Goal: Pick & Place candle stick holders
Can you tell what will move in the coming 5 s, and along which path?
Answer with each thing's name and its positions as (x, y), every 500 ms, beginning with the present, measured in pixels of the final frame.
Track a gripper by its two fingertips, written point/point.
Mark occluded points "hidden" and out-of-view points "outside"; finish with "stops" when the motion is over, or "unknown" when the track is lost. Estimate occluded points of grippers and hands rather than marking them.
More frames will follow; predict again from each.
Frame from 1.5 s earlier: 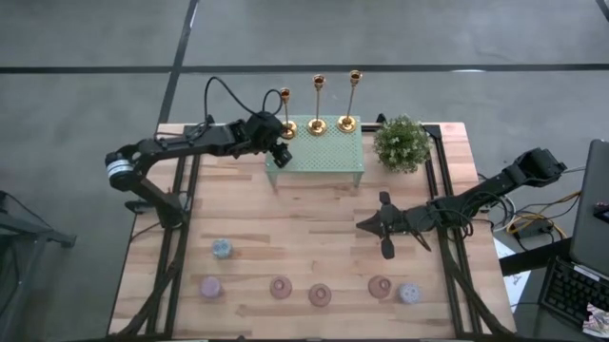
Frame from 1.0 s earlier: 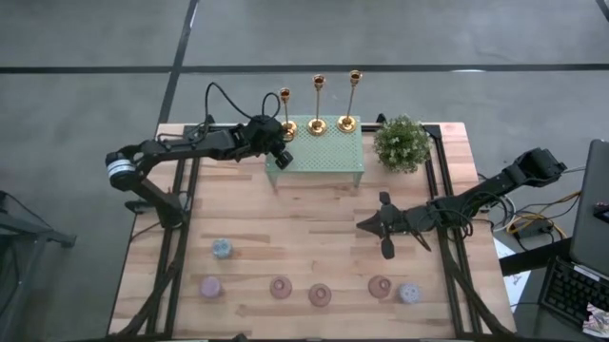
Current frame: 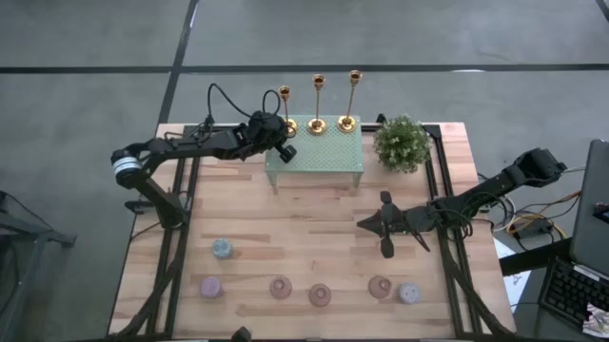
robot's left gripper: (287, 130)/(287, 130) (291, 145)/(291, 146) (283, 174)/(283, 175) (264, 198)/(264, 199) (251, 200)/(251, 201) (243, 201)/(243, 201) (238, 203)/(238, 203) (238, 205)/(238, 205) stops
robot's right gripper: (357, 224)/(357, 224) (356, 225)/(356, 225) (354, 229)/(354, 229) (356, 241)/(355, 241) (360, 246)/(359, 246) (371, 259)/(371, 259) (386, 278)/(385, 270) (395, 290)/(395, 274) (393, 299)/(394, 281) (385, 295)/(387, 278) (379, 292)/(381, 277)

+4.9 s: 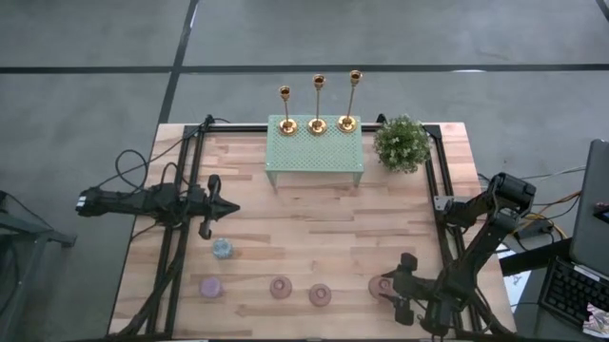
pink glass candle holder: (380, 287) (374, 276) (369, 265) (364, 255) (357, 210) (349, 172) (345, 151) (346, 142) stops
robot's right gripper: (379, 293)/(381, 277) (378, 289)/(380, 278) (375, 283)/(376, 273) (363, 256)/(365, 246) (354, 209)/(357, 199) (343, 167)/(347, 158) (340, 151)/(345, 143) (343, 137)/(348, 131) stops

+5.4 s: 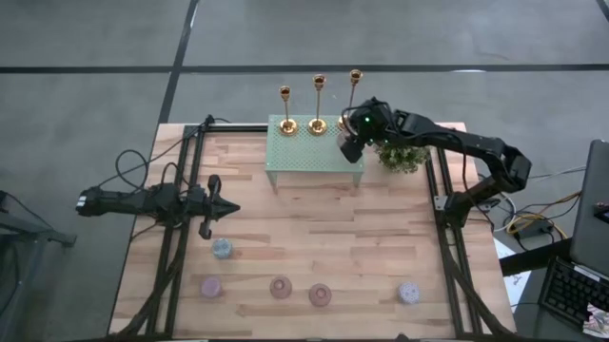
robot's left gripper: (240, 208)/(240, 208) (240, 208)/(240, 208) (240, 208)/(240, 208) (240, 208)/(240, 208) (233, 195)/(233, 196) (241, 207)/(239, 212) (254, 220)/(248, 238) (271, 255)/(264, 273) (277, 272)/(271, 289) (285, 281)/(279, 299) (286, 284)/(281, 296)
robot's right gripper: (346, 140)/(352, 132) (352, 146)/(358, 138) (353, 194)/(355, 184) (357, 239)/(357, 239) (354, 254)/(354, 253) (359, 246)/(359, 245) (366, 235)/(366, 235) (366, 234)/(366, 234) stops

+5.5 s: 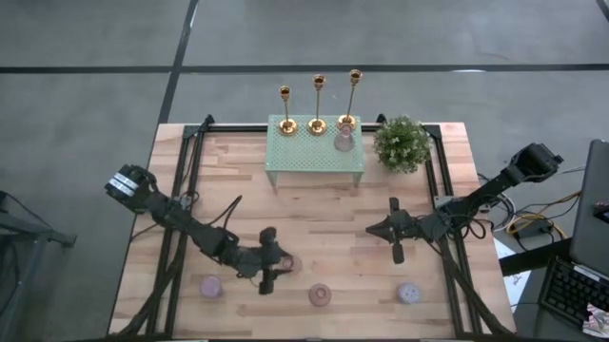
pink glass candle holder: (290, 265) (300, 245) (312, 223) (317, 192) (317, 164) (314, 143) stops
robot's left gripper: (294, 259)/(294, 271) (303, 238)/(306, 248) (315, 212)/(319, 222) (318, 177)/(323, 187) (318, 148)/(323, 156) (311, 127)/(317, 133) (311, 125)/(317, 131) (314, 130)/(320, 136) (315, 127)/(321, 133) stops

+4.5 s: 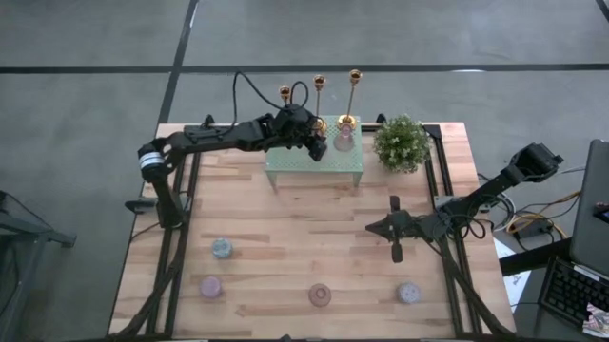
robot's left gripper: (317, 128)/(324, 135) (315, 125)/(322, 132) (316, 125)/(323, 132) (317, 125)/(325, 134) (310, 125)/(319, 137) (308, 146)/(314, 162) (312, 192)/(312, 210) (311, 232)/(307, 251) (310, 256)/(305, 275) (317, 273)/(312, 291) (326, 288)/(320, 306)

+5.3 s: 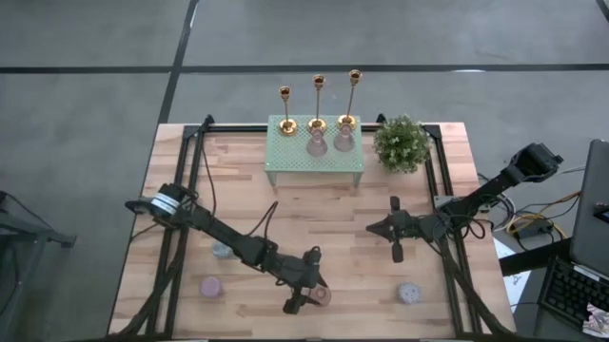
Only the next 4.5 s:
pink glass candle holder: (320, 294) (321, 295) (324, 287) (323, 263) (310, 221) (294, 173) (287, 151) (285, 142) stops
robot's left gripper: (328, 289)/(322, 306) (328, 292)/(324, 303) (332, 281)/(328, 293) (329, 256)/(327, 268) (312, 204)/(313, 216) (293, 152)/(298, 162) (283, 129)/(290, 136) (282, 128)/(289, 134) (285, 127)/(293, 133) (286, 128)/(294, 133)

